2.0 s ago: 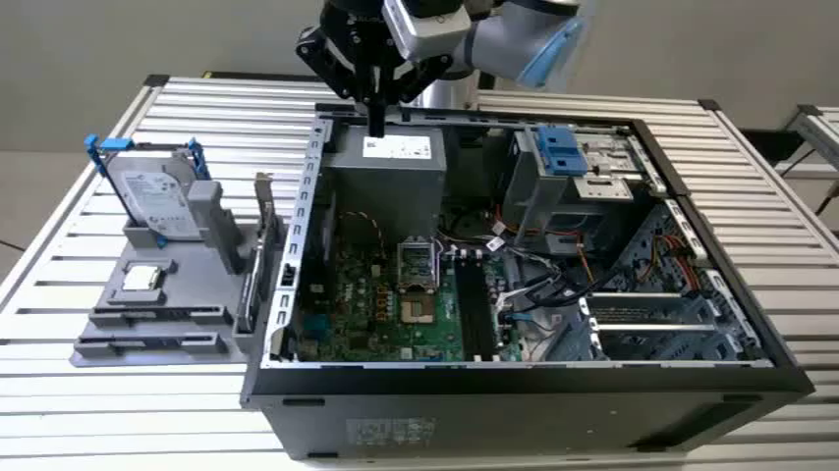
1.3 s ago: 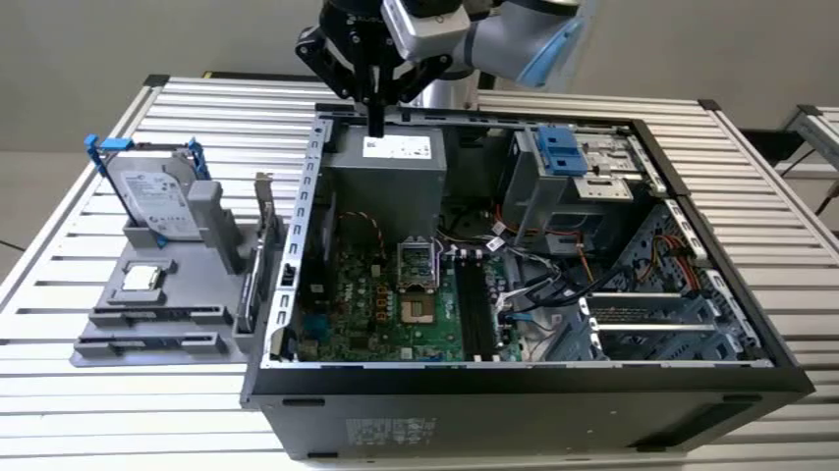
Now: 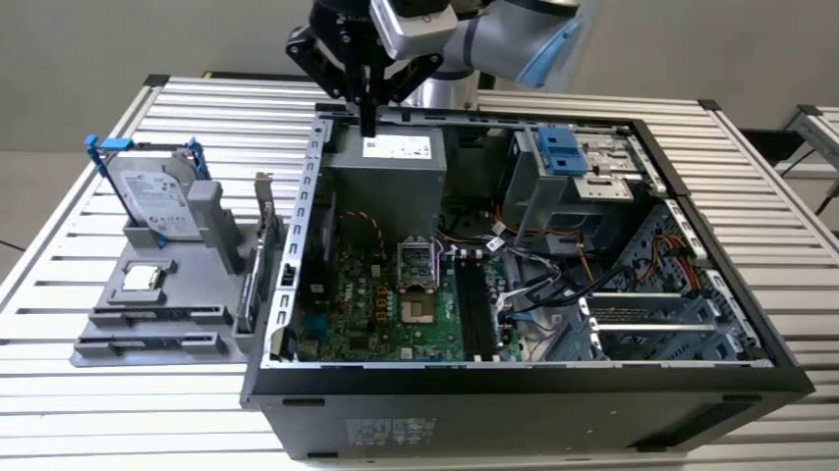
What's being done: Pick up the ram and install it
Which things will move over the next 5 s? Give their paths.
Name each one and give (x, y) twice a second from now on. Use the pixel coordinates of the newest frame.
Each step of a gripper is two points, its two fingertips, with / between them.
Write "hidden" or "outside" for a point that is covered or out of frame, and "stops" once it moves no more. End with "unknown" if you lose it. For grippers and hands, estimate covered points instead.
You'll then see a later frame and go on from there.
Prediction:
gripper: (372, 132)/(372, 132) (369, 132)/(369, 132) (366, 132)/(366, 132) (363, 132)/(363, 132) (361, 132)/(361, 132) (357, 132)/(357, 132) (354, 132)/(354, 132) (350, 132)/(350, 132) (347, 131)/(347, 131) (343, 131)/(343, 131) (339, 131)/(339, 131)

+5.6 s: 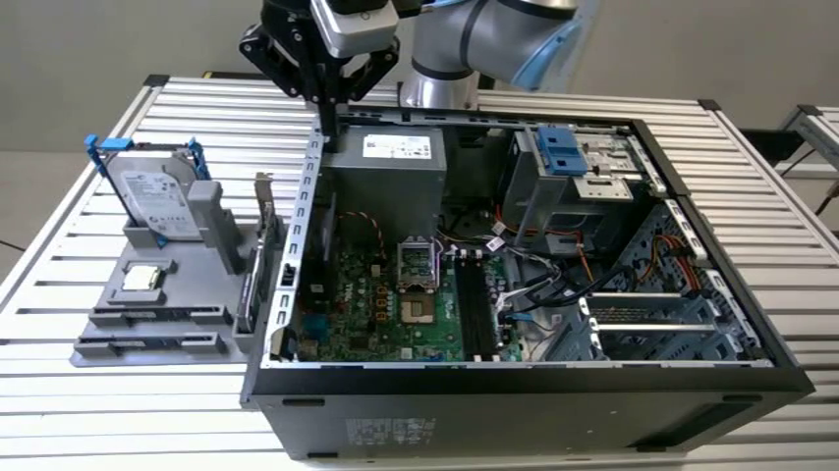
gripper: (334, 131)/(334, 131) (330, 131)/(330, 131) (326, 131)/(326, 131) (322, 131)/(322, 131) (317, 131)/(317, 131) (313, 130)/(313, 130) (309, 130)/(309, 130) (304, 130)/(304, 130) (300, 130)/(300, 130) (295, 130)/(295, 130) (290, 130)/(290, 130)

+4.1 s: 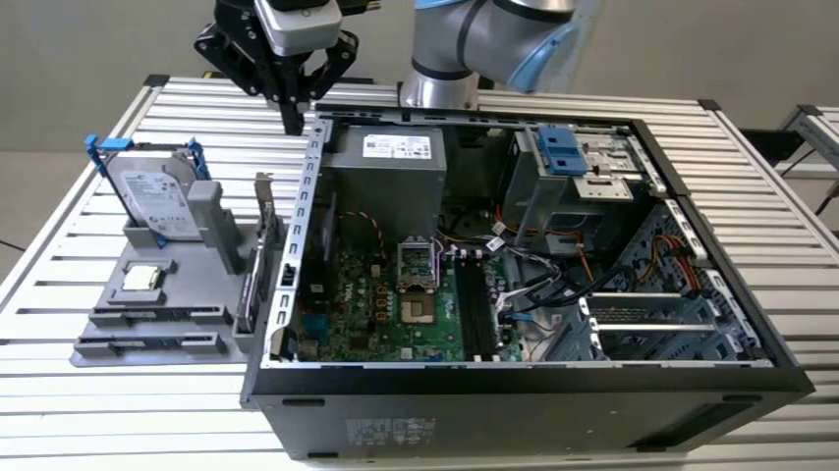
gripper: (299, 130)/(299, 130) (294, 130)/(294, 130) (289, 130)/(289, 130) (283, 130)/(283, 130) (278, 129)/(278, 129) (272, 129)/(272, 129) (266, 129)/(266, 129) (259, 129)/(259, 129) (254, 129)/(254, 129) (248, 129)/(248, 129) (244, 129)/(244, 129)

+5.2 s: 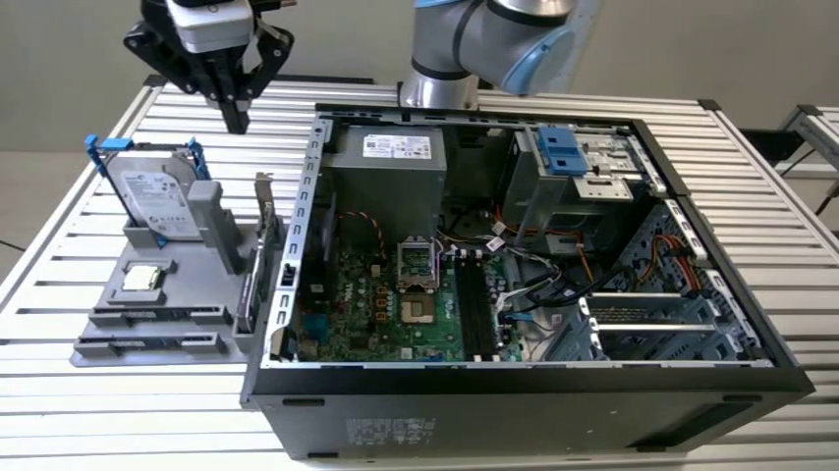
gripper: (243, 128)/(243, 128) (240, 128)/(240, 128) (237, 128)/(237, 128) (234, 128)/(234, 128) (231, 128)/(231, 128) (228, 128)/(228, 128) (225, 128)/(225, 128) (222, 128)/(222, 128) (218, 128)/(218, 128) (214, 128)/(214, 128) (209, 128)/(209, 128)

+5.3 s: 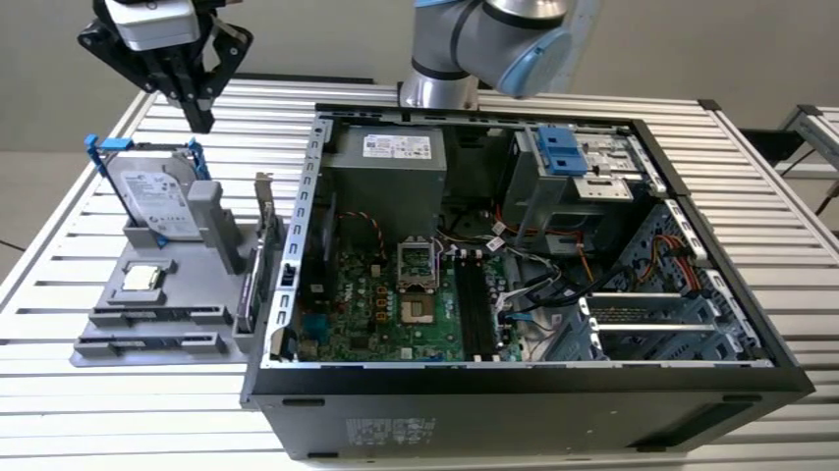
gripper: (207, 127)/(207, 127) (202, 127)/(202, 127) (197, 127)/(197, 127) (193, 127)/(193, 127) (188, 127)/(188, 127) (183, 127)/(183, 127) (179, 127)/(179, 127) (174, 127)/(174, 127) (167, 126)/(167, 126) (161, 126)/(161, 126) (156, 126)/(156, 126)

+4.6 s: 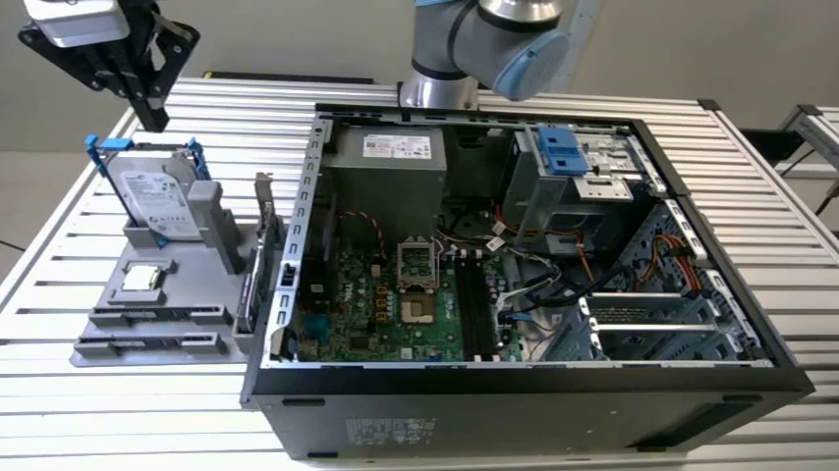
gripper: (160, 126)/(160, 126) (154, 126)/(154, 126) (147, 126)/(147, 126) (142, 126)/(142, 126) (137, 126)/(137, 126) (130, 125)/(130, 125) (122, 125)/(122, 125) (116, 125)/(116, 125) stops

